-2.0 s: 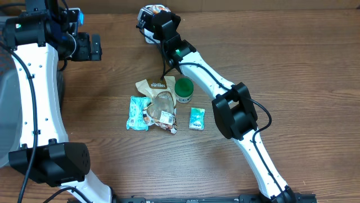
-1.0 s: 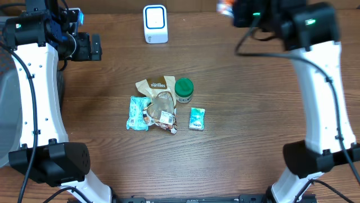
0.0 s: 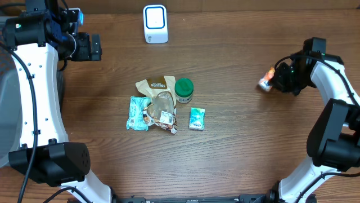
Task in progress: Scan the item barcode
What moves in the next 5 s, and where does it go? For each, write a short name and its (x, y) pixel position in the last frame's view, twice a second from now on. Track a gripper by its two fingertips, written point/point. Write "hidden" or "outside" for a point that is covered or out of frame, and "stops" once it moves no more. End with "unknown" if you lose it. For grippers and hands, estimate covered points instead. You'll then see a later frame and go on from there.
small teal tissue pack: (197, 119) (197, 119) (197, 119) (197, 119) (197, 119) hidden hidden (203, 110) (207, 108) stops
robot's right gripper: (269, 83)/(272, 85) (260, 79)/(279, 92) (222, 87)/(245, 93) (200, 119)/(207, 119) (193, 123)/(197, 124) (180, 131)/(185, 131) (189, 129)/(194, 130) (217, 107)/(222, 110) (217, 79)/(226, 84) (208, 92)/(217, 96) (206, 104)/(213, 108)

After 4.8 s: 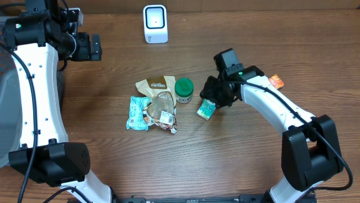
small teal tissue pack: (207, 108) hidden hidden hidden (216, 104) (216, 104) (216, 104) (216, 106) (215, 108) (214, 108) (217, 104)
robot's right gripper: (203, 97)/(210, 100) (200, 108)/(205, 110) (187, 113)/(194, 116) (198, 113)/(206, 115) (207, 97)/(216, 98) (226, 99)/(234, 100) (223, 102)/(230, 103) (223, 105)/(228, 106) (221, 109)/(225, 110) (220, 113)/(221, 113) (223, 101)/(223, 101)

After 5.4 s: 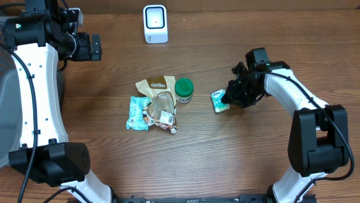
small teal tissue pack: (220, 101) (223, 103) (223, 103) (221, 101) (216, 94) (213, 78) (211, 66) (211, 61) (211, 60) (208, 67) (205, 45)
robot's right gripper: (223, 101)/(226, 102) (222, 106)/(234, 109) (225, 109)/(232, 112) (224, 109)/(225, 110) (220, 109)/(220, 109) (218, 84)/(218, 84) (216, 77)/(216, 77) (216, 73)/(216, 73) (217, 74)/(217, 74) (211, 77)/(211, 77) (218, 69)/(218, 69)

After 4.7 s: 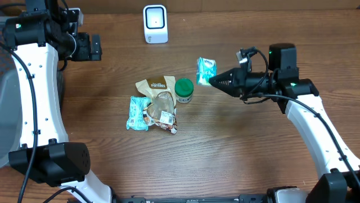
small teal tissue pack: (206, 72) (204, 27) hidden (158, 15) (158, 17) (180, 28) (217, 45) (247, 65) (253, 81) (256, 84) (255, 87)
robot's right gripper: (211, 83)/(211, 83) (209, 37)/(209, 37) (169, 10)/(169, 10) (167, 18)/(167, 18) (167, 18)/(167, 18) (171, 20)/(171, 20) (230, 46)/(230, 46) (254, 73)/(254, 73) (258, 86)/(258, 86) (259, 91)/(259, 91) (259, 91)/(259, 91)

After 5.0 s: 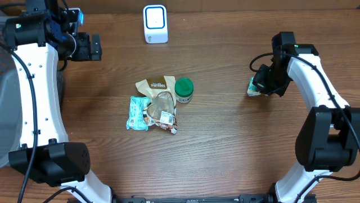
robot's right gripper: (259, 91)/(259, 91) (256, 87)/(265, 92) (248, 66)/(260, 73) (235, 56)/(249, 63) (231, 58)/(245, 64) (223, 67)/(239, 71) (215, 71)/(232, 71) (200, 68)/(219, 63) (193, 71)/(211, 65) (178, 86)/(197, 77) (172, 93)/(188, 79)

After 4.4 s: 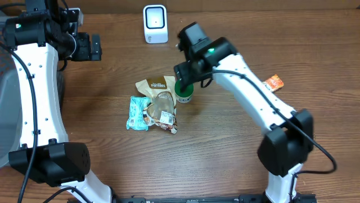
green-lidded jar: (184, 90) (185, 90) (186, 89) (186, 89) (186, 89) (187, 89) (191, 89) (196, 87) stops
robot's right gripper: (180, 82)/(199, 74) (172, 91)/(189, 79) (173, 95)/(189, 80) (173, 89)/(192, 72) (175, 89)/(194, 73) (179, 89)/(193, 78) (185, 87)/(201, 82) (189, 83)/(206, 80) (184, 85)/(209, 79) (185, 84)/(208, 78) (187, 82)/(210, 76)

